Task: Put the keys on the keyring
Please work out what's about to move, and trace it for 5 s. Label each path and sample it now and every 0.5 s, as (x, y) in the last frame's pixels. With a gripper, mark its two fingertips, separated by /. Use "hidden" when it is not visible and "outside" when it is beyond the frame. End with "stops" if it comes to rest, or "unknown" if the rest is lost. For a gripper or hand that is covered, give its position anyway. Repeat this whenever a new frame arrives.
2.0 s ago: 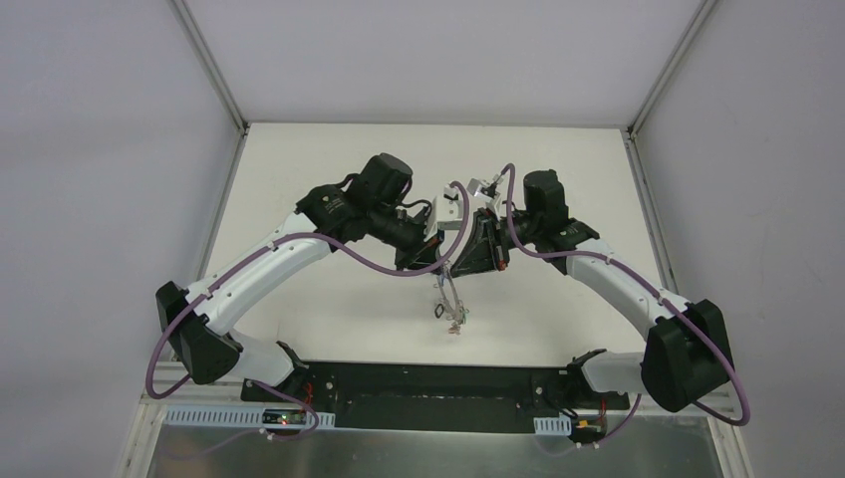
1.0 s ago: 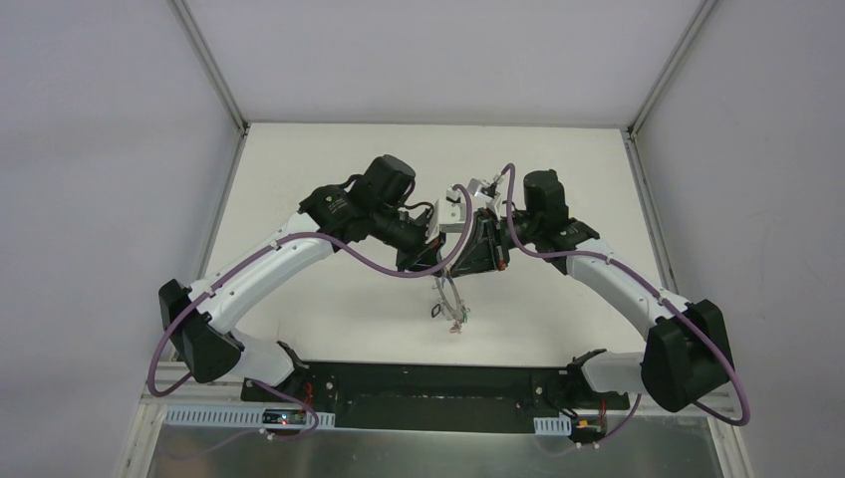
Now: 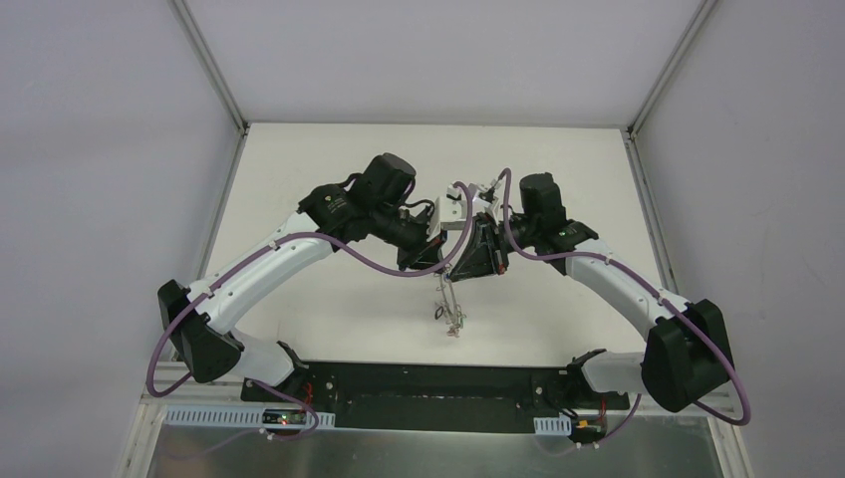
large metal keyring with tagged keys: (449, 297) (449, 297) (450, 295) (450, 293) (453, 291) (451, 285) (450, 279) (450, 276) (450, 270) stops
key with blue tag: (442, 283) (442, 283) (442, 282) (442, 281) (444, 281) (442, 278) (442, 273) (444, 265) stops
robot's left gripper: (447, 268)/(447, 270) (447, 270)/(446, 271) (446, 273)/(446, 275) (446, 274)/(445, 276) (444, 275)/(444, 277) (444, 273)/(444, 275) (445, 265)/(445, 275) (436, 236)/(441, 252) (452, 243)/(456, 254) stops
robot's right gripper: (450, 277)/(450, 277) (451, 276)/(451, 276) (452, 275)/(451, 275) (451, 273)/(451, 273) (453, 269)/(452, 269) (450, 263)/(450, 263) (449, 253)/(449, 253) (452, 252)/(452, 252) stops

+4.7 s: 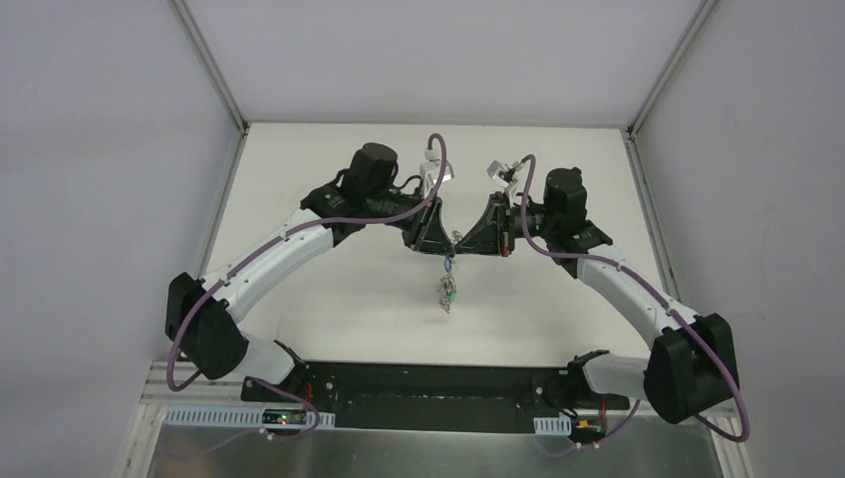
large metal keyring with tagged keys: (450, 268) (452, 268) (443, 272) (433, 275) (417, 274) (412, 281) (431, 283) (448, 280) stops
key with blue tag: (448, 260) (448, 262) (437, 266) (423, 264) (405, 263) (398, 260) (414, 268) (434, 270) (440, 272) stops
robot's left gripper: (455, 246)/(457, 251) (456, 246)/(457, 248) (450, 249)/(450, 251) (437, 254)/(437, 256) (417, 249)/(417, 251) (404, 249)/(404, 251) (428, 258)/(428, 261) (452, 261)/(452, 263) stops
robot's right gripper: (455, 248)/(455, 247) (456, 247)/(456, 247) (457, 250)/(456, 248) (459, 258)/(458, 248) (459, 246)/(463, 224) (461, 238)/(470, 214) (458, 252)/(457, 235) (457, 263)/(454, 251) (457, 263)/(455, 256) stops

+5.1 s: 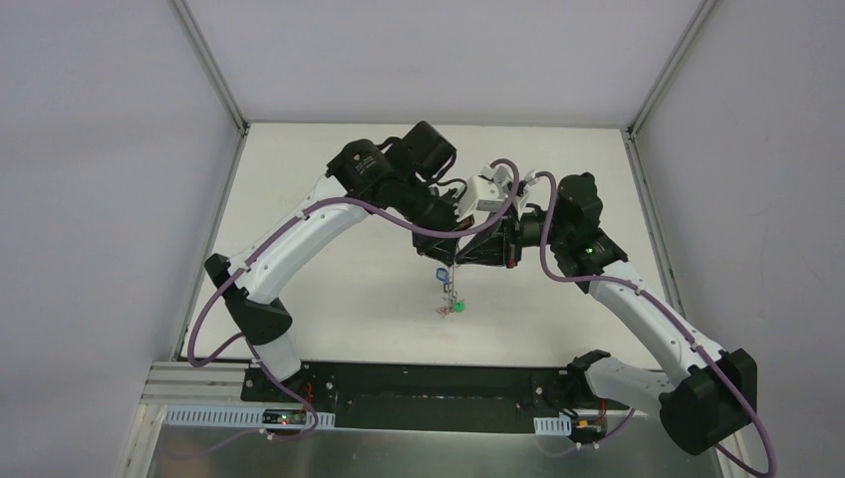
large metal keyring with tagged keys: (453, 281) (454, 279) (459, 254) (463, 241) (465, 243) (471, 243) (470, 256) (466, 259) (465, 259) (465, 260) (455, 264)
key with blue tag: (442, 272) (447, 261) (451, 239) (456, 229) (455, 236) (460, 244) (465, 242) (464, 247) (461, 245) (461, 246) (446, 251)
robot's left gripper: (455, 260)/(456, 262) (448, 242)/(450, 252) (450, 220)/(454, 239) (458, 223)/(460, 232) (460, 230)/(461, 232) (466, 235)/(467, 240) (461, 227)/(463, 241) (470, 224)/(472, 236) (473, 228)/(474, 233) (473, 231)/(473, 233) (451, 241)/(451, 243)
robot's right gripper: (455, 259)/(455, 258) (459, 250)/(459, 250) (464, 223)/(464, 223) (470, 208)/(470, 208) (472, 209)/(472, 209) (473, 214)/(473, 214) (474, 221)/(474, 221) (474, 226)/(474, 226) (474, 226)/(474, 226) (474, 226)/(474, 226) (472, 233)/(472, 231)

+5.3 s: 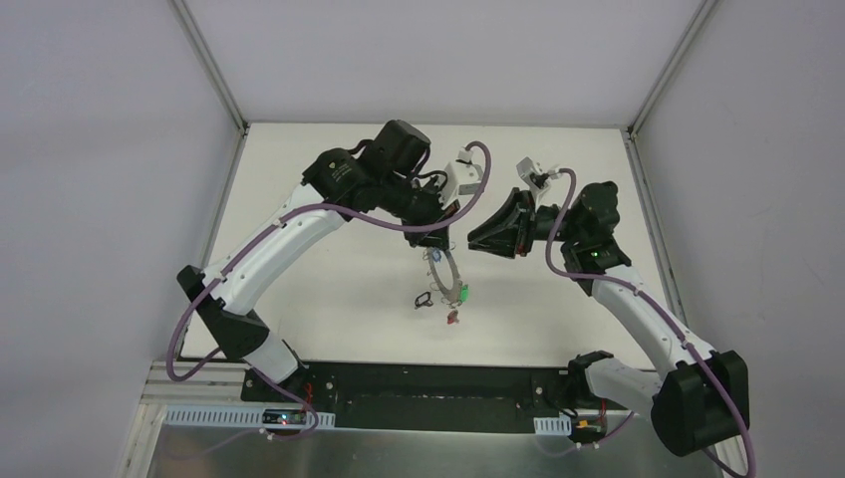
large metal keyring with tagged keys: (446, 273) (449, 277) (452, 280) (455, 283) (454, 284) (454, 282) (459, 284) (458, 285) (456, 280) (462, 273) (467, 271)
key with blue tag: (436, 255) (440, 268) (444, 272) (446, 272) (446, 271) (447, 272) (448, 273) (447, 272) (448, 268) (452, 261) (454, 257)
robot's left gripper: (450, 245)/(450, 247) (455, 253)/(455, 255) (458, 259)/(458, 260) (458, 261)/(459, 262) (459, 260)/(460, 261) (459, 260)/(460, 261) (459, 259)/(459, 260) (459, 259)/(459, 260) (459, 258)/(460, 260) (452, 243)/(456, 255) (453, 235)/(456, 252)
robot's right gripper: (468, 243)/(467, 236) (463, 261)/(461, 249) (462, 259)/(461, 249) (462, 255)/(460, 246) (460, 255)/(459, 249) (459, 255)/(459, 253) (459, 256)/(459, 254) (459, 255)/(459, 254) (460, 253)/(460, 253) (466, 243)/(465, 243) (470, 236)/(470, 236)

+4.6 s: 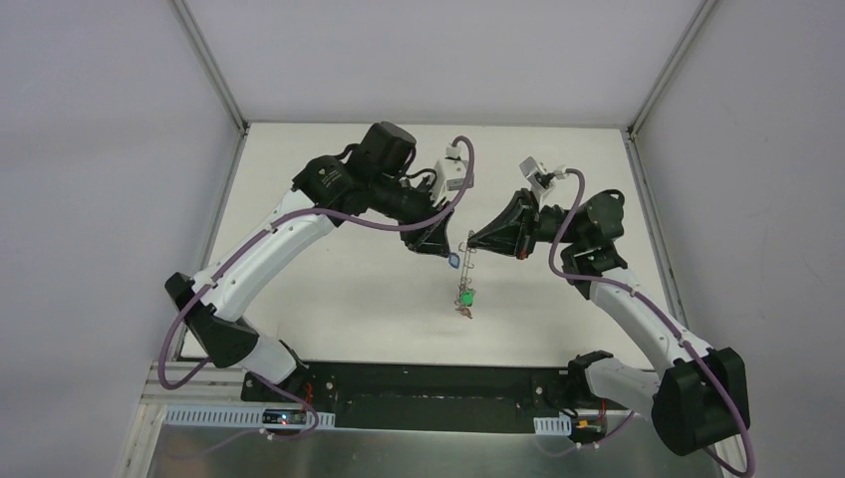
robot's left gripper: (449, 240)/(452, 252) (456, 232)/(458, 250) (467, 235)/(468, 247) (470, 240)/(471, 245) (468, 242)/(468, 244) (462, 245)/(462, 246) (466, 254)/(467, 255) (467, 256)/(467, 258) (467, 257)/(467, 259) (467, 258)/(467, 260) (463, 246)/(466, 259)

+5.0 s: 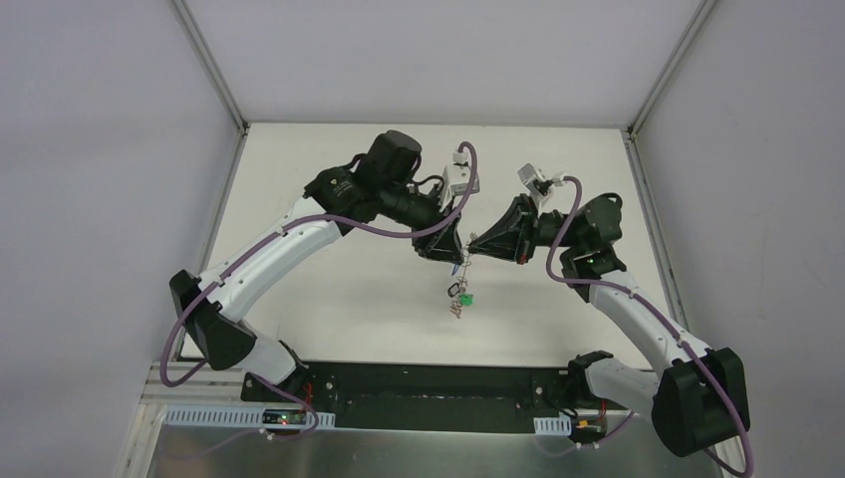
robot's left gripper: (463, 246)/(466, 259) (464, 248)/(465, 256) (466, 252)/(466, 253) (472, 253)/(472, 254) (471, 245)/(473, 250) (476, 240)/(478, 247) (478, 242)/(479, 247) (478, 243)/(478, 245) (467, 241)/(467, 243) (466, 244)/(466, 246) (463, 249)/(463, 251)

